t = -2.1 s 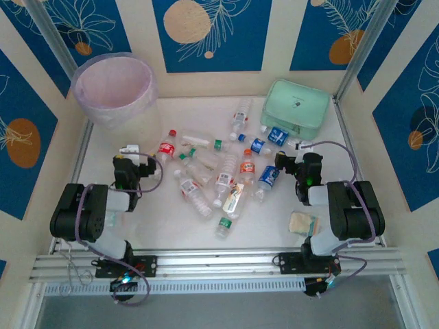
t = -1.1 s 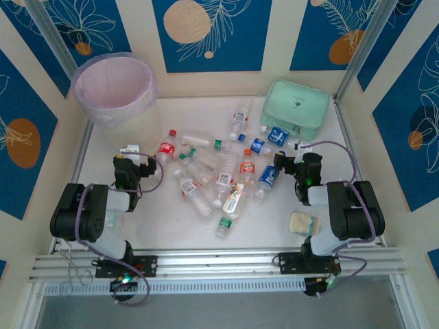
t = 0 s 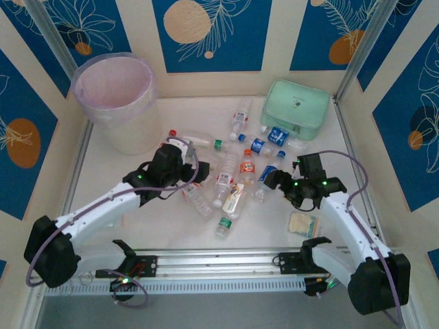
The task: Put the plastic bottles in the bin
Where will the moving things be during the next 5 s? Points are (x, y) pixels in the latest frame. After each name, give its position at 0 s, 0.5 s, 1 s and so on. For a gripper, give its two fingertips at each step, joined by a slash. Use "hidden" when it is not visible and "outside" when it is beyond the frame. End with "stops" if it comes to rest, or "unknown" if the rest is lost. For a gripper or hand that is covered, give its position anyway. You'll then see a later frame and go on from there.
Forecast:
blue-label water bottle with blue cap: (268, 178) (259, 170) (251, 163) (242, 157) (235, 157) (223, 123) (137, 72) (118, 76) (125, 102) (130, 115) (133, 119)
white bin with pink liner: (120, 103) (120, 103) (120, 103) (120, 103) (120, 103) (120, 103) (120, 103) (120, 103) (122, 108) (123, 112) (123, 113)
robot's left gripper: (182, 160)/(206, 163) (199, 159)/(219, 161) (207, 156)/(227, 157) (228, 150)/(242, 149) (232, 147)/(240, 146) (216, 111)/(223, 110) (121, 61)/(130, 58) (102, 58)/(111, 53) (121, 96)/(129, 94) (128, 117)/(139, 116) (123, 116)/(145, 114)
robot's right gripper: (271, 183)/(288, 195) (259, 186)/(273, 196) (268, 185)/(277, 190) (239, 184)/(246, 183) (237, 185)/(244, 184) (249, 167)/(269, 169) (255, 174)/(274, 180) (257, 175)/(277, 180) (261, 180)/(282, 186) (265, 179)/(286, 187) (276, 175)/(295, 188)

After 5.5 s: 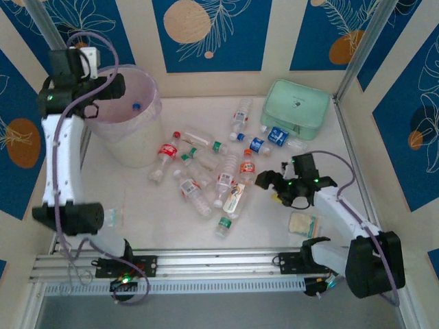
tea bottle with white label and green neck: (232, 208) (233, 207) (240, 199) (255, 177) (266, 179) (278, 180) (286, 181) (288, 180) (288, 179) (276, 176) (254, 178)
small bottle with orange label and cap: (248, 169) (248, 168) (253, 164) (260, 158) stops
robot's left gripper: (89, 83)/(118, 81) (156, 143)/(176, 144) (176, 158)/(195, 156) (228, 161)/(248, 174) (239, 159)/(257, 180) (209, 153)/(230, 162) (204, 159)/(224, 167) (204, 161)/(224, 168) (203, 161)/(223, 168) (230, 165)/(249, 174) (245, 167)/(263, 176)
robot's right gripper: (260, 183)/(275, 196) (237, 186)/(253, 197) (256, 178)/(266, 186) (270, 163)/(276, 169) (267, 161)/(271, 167) (277, 177)/(299, 189) (291, 166)/(306, 184) (290, 160)/(304, 169) (295, 163)/(301, 168) (269, 157)/(275, 161) (255, 153)/(260, 158)

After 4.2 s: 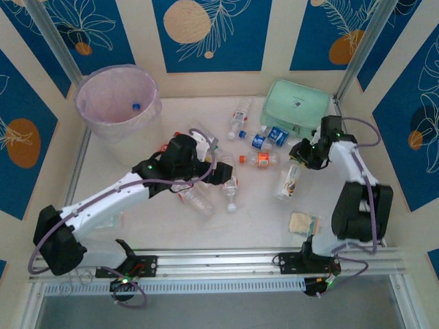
tea bottle with white label and green neck: (289, 175) (268, 177) (254, 178) (245, 171) (207, 123) (148, 88) (125, 100) (130, 116) hidden hidden hidden
robot's left gripper: (211, 160)/(231, 168) (237, 167)/(256, 176) (248, 169)/(260, 174) (245, 165)/(256, 169) (214, 121)/(225, 125) (124, 70)/(141, 71) (112, 96)/(126, 96) (129, 122)/(141, 122) (125, 120)/(148, 119) (98, 91)/(127, 92) (152, 143)/(177, 151)
robot's right gripper: (296, 157)/(302, 162) (261, 155)/(266, 160) (255, 152)/(260, 156) (263, 146)/(278, 160) (276, 157)/(290, 172) (272, 162)/(286, 175) (268, 165)/(284, 178) (268, 166)/(284, 179) (279, 162)/(295, 178) (302, 152)/(304, 175) (303, 142)/(302, 164)

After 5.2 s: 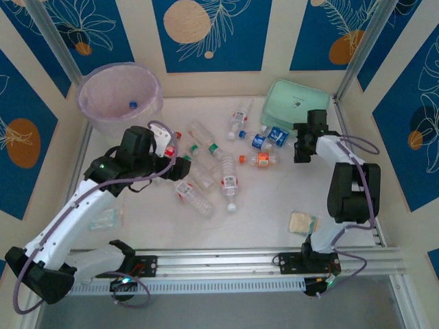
blue-label bottle with white cap: (283, 138) (279, 138) (283, 134) (270, 142) (247, 172) (244, 175) (241, 174) (195, 103) (113, 56) hidden hidden
robot's left gripper: (163, 153)/(187, 162) (164, 153)/(188, 164) (170, 149)/(194, 159) (192, 139)/(213, 151) (226, 155)/(242, 167) (246, 165)/(255, 171) (244, 164)/(251, 168) (191, 95)/(201, 99) (108, 55)/(120, 54) (127, 102)/(137, 102) (134, 113)/(146, 112)
robot's right gripper: (301, 133)/(301, 156) (299, 139)/(298, 158) (307, 138)/(306, 151) (295, 127)/(301, 137) (252, 150)/(260, 152) (251, 147)/(260, 148) (259, 144)/(277, 149) (274, 151)/(292, 159) (274, 156)/(293, 167) stops

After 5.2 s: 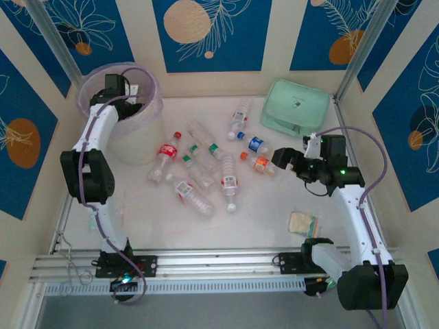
ribbed clear bottle with red-white label: (230, 180) (230, 180) (230, 180) (230, 180) (230, 180) (233, 177) (237, 173) (239, 184) (240, 183) (240, 172) (238, 161)
robot's left gripper: (132, 115)/(151, 114) (123, 104)/(147, 104) (99, 88)/(128, 91) (116, 114)/(148, 119) (165, 154)/(191, 155) (175, 149)/(199, 150) (193, 149)/(213, 148) (192, 152)/(212, 151) (192, 153)/(213, 152) (198, 153)/(217, 152) (223, 162)/(239, 161)
robot's right gripper: (277, 157)/(296, 168) (283, 154)/(300, 171) (285, 175)/(293, 199) (241, 170)/(264, 178) (227, 190)/(245, 190) (234, 186)/(245, 186) (246, 176)/(254, 178) (240, 194)/(256, 194) (239, 198)/(257, 197) (242, 184)/(253, 184) (235, 176)/(244, 175)

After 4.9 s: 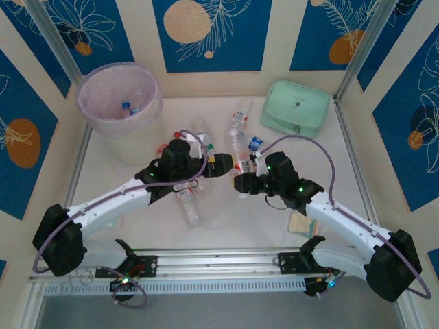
ribbed clear bottle with red-white label: (240, 161) (233, 160) (234, 158) (191, 130) (147, 102) (124, 95) (126, 110) hidden hidden hidden (129, 120)
robot's left gripper: (219, 160)/(235, 159) (229, 161)/(241, 160) (231, 156)/(239, 156) (171, 93)/(181, 92) (110, 70)/(121, 68) (124, 102)/(133, 102) (126, 110)/(141, 110) (120, 108)/(144, 108) (73, 72)/(109, 71) (139, 147)/(166, 145) (171, 197)/(195, 191)
robot's right gripper: (237, 177)/(246, 177) (232, 178)/(240, 177) (230, 179)/(247, 178) (245, 180)/(264, 182) (248, 185)/(267, 187) (250, 188)/(269, 191) (249, 189)/(268, 193) (247, 183)/(268, 186) (253, 175)/(274, 180) (267, 166)/(286, 177) (268, 167)/(286, 180)

